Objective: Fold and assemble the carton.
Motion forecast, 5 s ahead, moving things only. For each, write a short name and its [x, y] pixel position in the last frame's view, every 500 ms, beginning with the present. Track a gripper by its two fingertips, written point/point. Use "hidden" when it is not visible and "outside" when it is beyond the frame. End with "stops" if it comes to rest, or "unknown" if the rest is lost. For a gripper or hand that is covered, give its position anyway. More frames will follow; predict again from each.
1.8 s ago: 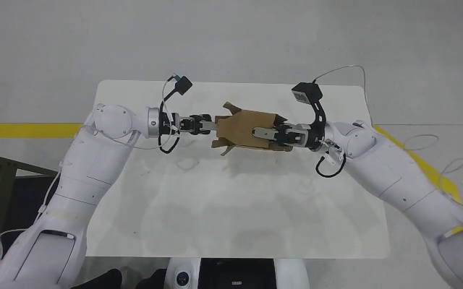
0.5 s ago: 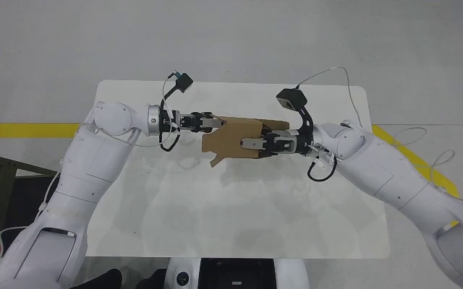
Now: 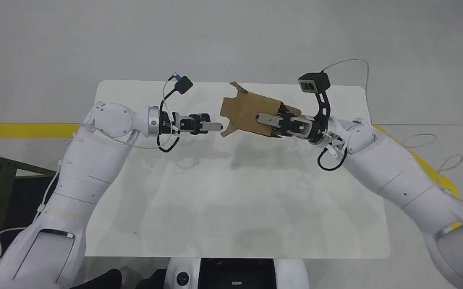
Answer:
brown cardboard carton: [256, 113] [257, 113] [252, 119] [247, 124] [248, 123] [244, 131] [241, 133] [239, 133] [243, 131] [253, 124] [256, 121]
robot's left gripper: [209, 124]/[221, 128] [215, 124]/[227, 130] [214, 123]/[225, 129] [216, 128]/[227, 134] [216, 126]/[226, 132] [199, 109]/[208, 110] [202, 115]/[211, 118] [207, 119]/[216, 123] [208, 120]/[217, 123] [202, 114]/[210, 117] [206, 116]/[215, 123]
robot's right gripper: [257, 116]/[256, 116] [256, 116]/[256, 116] [247, 123]/[246, 123] [243, 125]/[243, 125] [241, 128]/[241, 128] [244, 131]/[244, 131] [236, 137]/[236, 137] [234, 137]/[234, 137] [233, 138]/[233, 138] [249, 125]/[249, 125] [249, 124]/[249, 124]

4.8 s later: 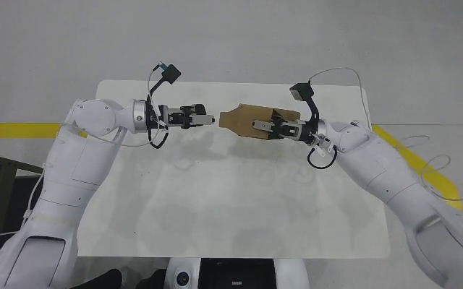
brown cardboard carton: [258, 121] [252, 123] [247, 125] [245, 129] [243, 133] [241, 133] [243, 132] [249, 134] [246, 139] [237, 143] [235, 142]
robot's left gripper: [205, 115]/[212, 121] [204, 116]/[215, 121] [201, 117]/[212, 119] [206, 121]/[217, 125] [210, 124]/[220, 128] [212, 125]/[223, 130] [215, 126]/[225, 131] [203, 117]/[213, 123] [191, 104]/[208, 129] [188, 113]/[202, 151] [195, 120]/[207, 161]
robot's right gripper: [253, 123]/[252, 123] [245, 125]/[245, 125] [241, 130]/[241, 130] [237, 134]/[237, 134] [233, 138]/[233, 138] [232, 138]/[232, 138] [232, 137]/[232, 137] [242, 132]/[242, 132] [233, 141]/[233, 141] [224, 139]/[226, 141] [235, 137]/[238, 142]

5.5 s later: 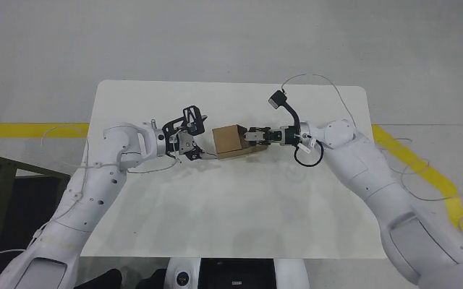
robot's left gripper: [204, 118]/[215, 160] [206, 114]/[219, 154] [211, 116]/[220, 157] [217, 115]/[225, 155] [220, 117]/[228, 156] stops
robot's right gripper: [246, 136]/[246, 136] [259, 144]/[256, 138] [260, 138]/[260, 138] [259, 142]/[259, 142] [252, 154]/[253, 154] [242, 147]/[242, 147] [234, 146]/[234, 146] [244, 146]/[244, 146] [247, 142]/[247, 142] [237, 145]/[237, 145] [231, 145]/[231, 145]

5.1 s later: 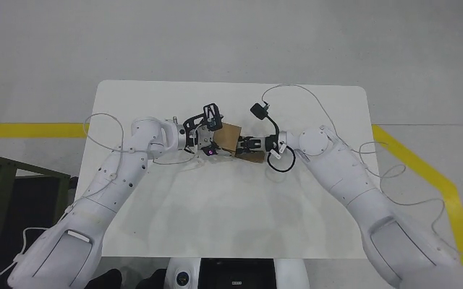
robot's right gripper: [230, 145]/[230, 145] [243, 139]/[243, 139] [264, 138]/[270, 140] [262, 146]/[269, 148] [254, 147]/[261, 149] [246, 144]/[251, 146] [239, 141]/[245, 143] [237, 142]/[241, 144] [236, 141]/[238, 144] [239, 139]/[242, 141] [242, 137]/[244, 139]

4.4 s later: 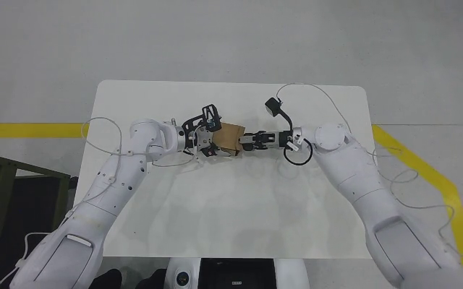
robot's left gripper: [218, 119]/[229, 157] [218, 119]/[229, 157] [219, 119]/[229, 157] [219, 119]/[229, 157] [218, 119]/[229, 158] [218, 119]/[229, 158] [218, 118]/[229, 156] [213, 107]/[227, 146] [182, 93]/[206, 125] [160, 83]/[188, 112] [146, 74]/[176, 103]
robot's right gripper: [239, 139]/[241, 141] [241, 138]/[244, 139] [238, 139]/[241, 140] [235, 137]/[239, 139] [242, 136]/[245, 138] [238, 142]/[238, 142] [236, 140]/[238, 141] [249, 130]/[252, 131] [282, 123]/[283, 108] [311, 105]/[328, 79] [318, 95]/[347, 66]

